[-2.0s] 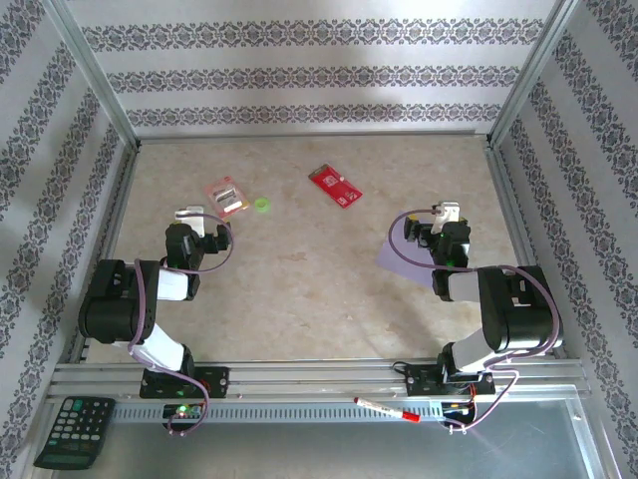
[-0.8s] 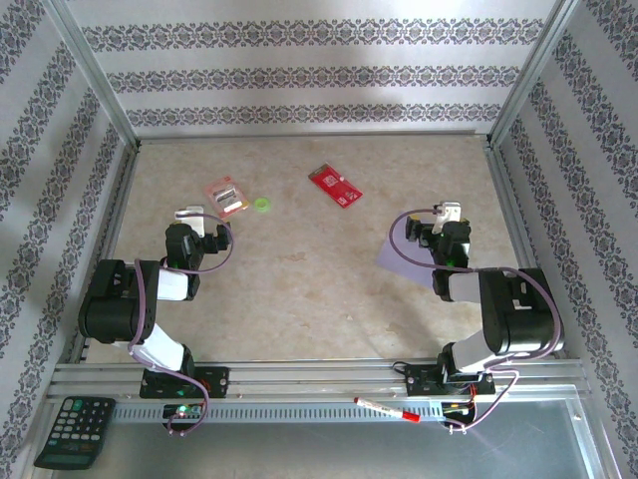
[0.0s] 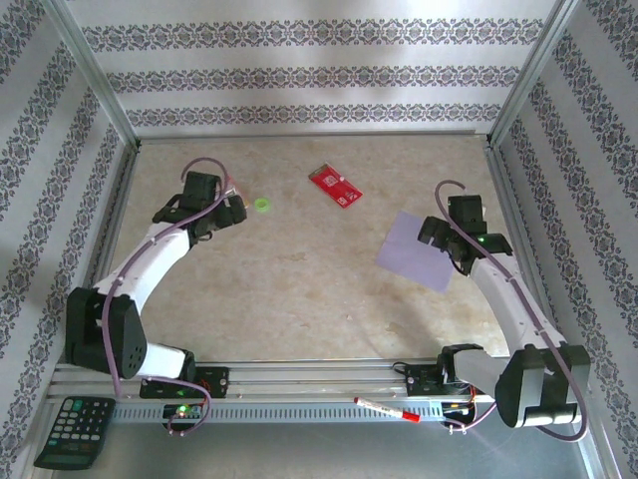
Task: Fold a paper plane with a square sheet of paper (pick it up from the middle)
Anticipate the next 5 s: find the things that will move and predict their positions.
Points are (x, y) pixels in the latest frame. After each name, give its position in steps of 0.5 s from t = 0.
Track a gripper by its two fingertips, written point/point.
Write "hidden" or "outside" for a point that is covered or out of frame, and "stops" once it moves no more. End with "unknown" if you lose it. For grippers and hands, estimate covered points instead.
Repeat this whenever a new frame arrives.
purple square paper sheet: (421, 250) (421, 250) (419, 251) (394, 257) (322, 265) (297, 263) (287, 262) (287, 262) (287, 262) (288, 261) (324, 252)
robot's left gripper: (202, 220)/(236, 209) (214, 243)/(246, 233) (226, 239)/(256, 229) (227, 242)/(257, 231) (223, 245)/(253, 233) (257, 254)/(290, 252) (270, 255)/(302, 263) (272, 259)/(303, 270) (274, 260)/(303, 271) (279, 262)/(301, 270) (313, 261)/(321, 261)
robot's right gripper: (432, 231)/(467, 245) (409, 247)/(440, 259) (406, 247)/(427, 253) (381, 259)/(400, 261) (295, 265)/(312, 268) (347, 215)/(373, 225) (380, 245)/(412, 254) stops

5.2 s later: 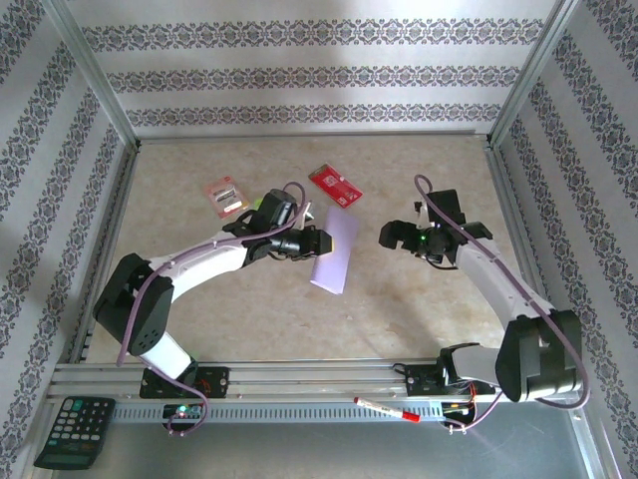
purple square paper sheet: (336, 249) (324, 273) (321, 274) (319, 274) stops
robot's left gripper: (329, 251)/(334, 249) (319, 275)/(324, 272) (309, 278)/(317, 276) (308, 279)/(318, 275) (303, 278)/(316, 275) (302, 277)/(312, 275) stops
robot's right gripper: (384, 239)/(415, 250) (354, 258)/(378, 265) (333, 266)/(349, 271) (324, 258)/(335, 262) (322, 258)/(331, 261) (326, 251)/(336, 255) (343, 252)/(353, 257) (347, 252)/(358, 256) (350, 253)/(359, 257) (331, 269)/(331, 269) (323, 273)/(323, 273)

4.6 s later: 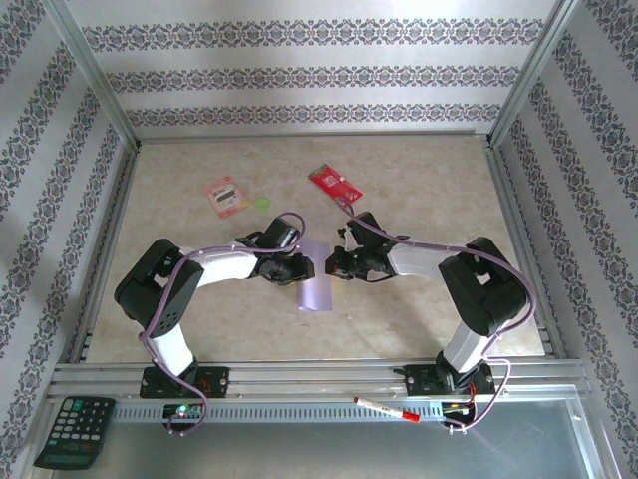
robot's left gripper: (302, 279)/(311, 276) (302, 279)/(311, 276) (301, 279)/(311, 276) (297, 276)/(313, 272) (298, 260)/(307, 258) (305, 271)/(310, 270) (297, 279)/(303, 278) (301, 260)/(306, 259) (296, 258)/(302, 256) (299, 253)/(305, 251) (298, 249)/(304, 247)

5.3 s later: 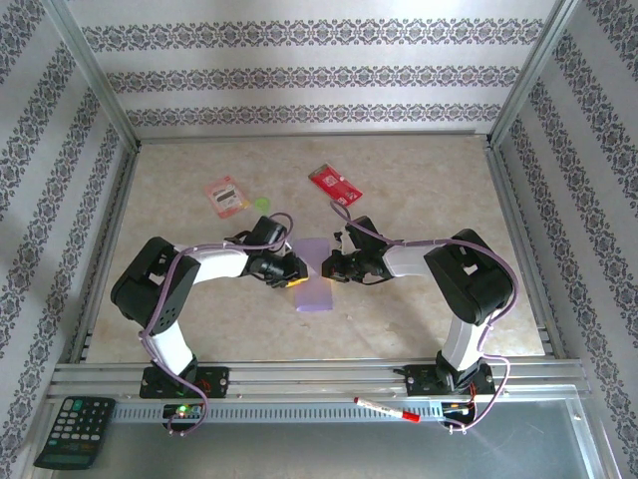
robot's left gripper: (302, 280)/(307, 277) (306, 280)/(312, 278) (298, 295)/(305, 292) (299, 305)/(306, 302) (303, 283)/(307, 281) (301, 285)/(301, 285) (297, 288)/(297, 288) (300, 285)/(301, 285) (301, 289)/(301, 289) stops

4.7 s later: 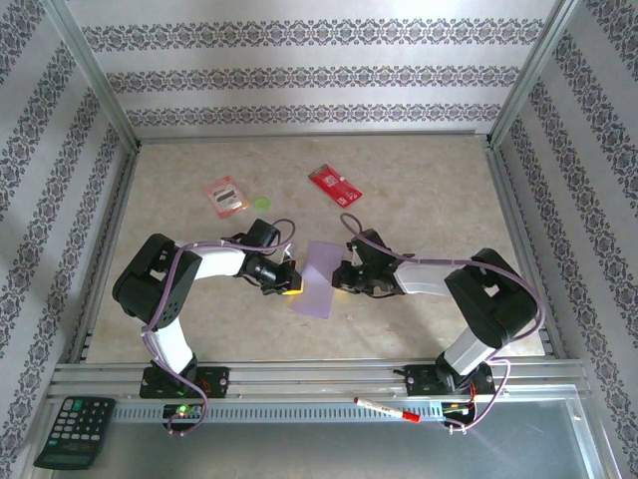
robot's right gripper: (333, 283)/(335, 283) (313, 269)/(314, 269) (327, 263)/(331, 265) (305, 266)/(305, 266) (298, 272)/(298, 272) (299, 270)/(299, 270) (301, 265)/(301, 265) (304, 253)/(304, 253) (306, 249)/(306, 249) (331, 223)/(331, 223) (309, 252)/(309, 252)

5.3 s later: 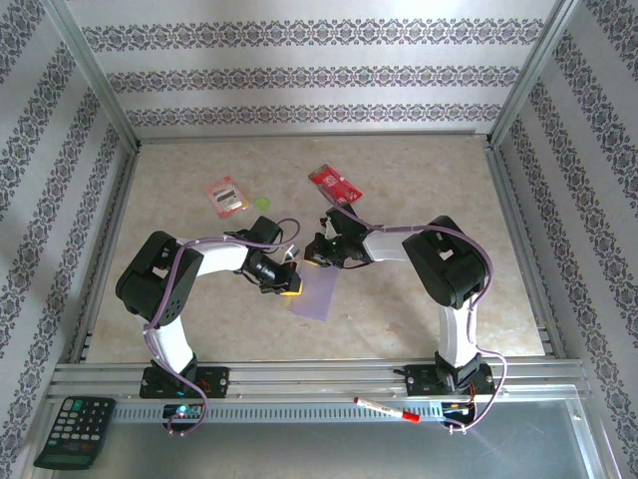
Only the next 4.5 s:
robot's left gripper: (299, 294)/(300, 294) (298, 294)/(301, 293) (299, 281)/(299, 281) (304, 274)/(305, 274) (303, 278)/(303, 278) (302, 283)/(302, 283) (303, 297)/(303, 297) (303, 309)/(303, 309) (302, 316)/(302, 316) (294, 287)/(294, 287)

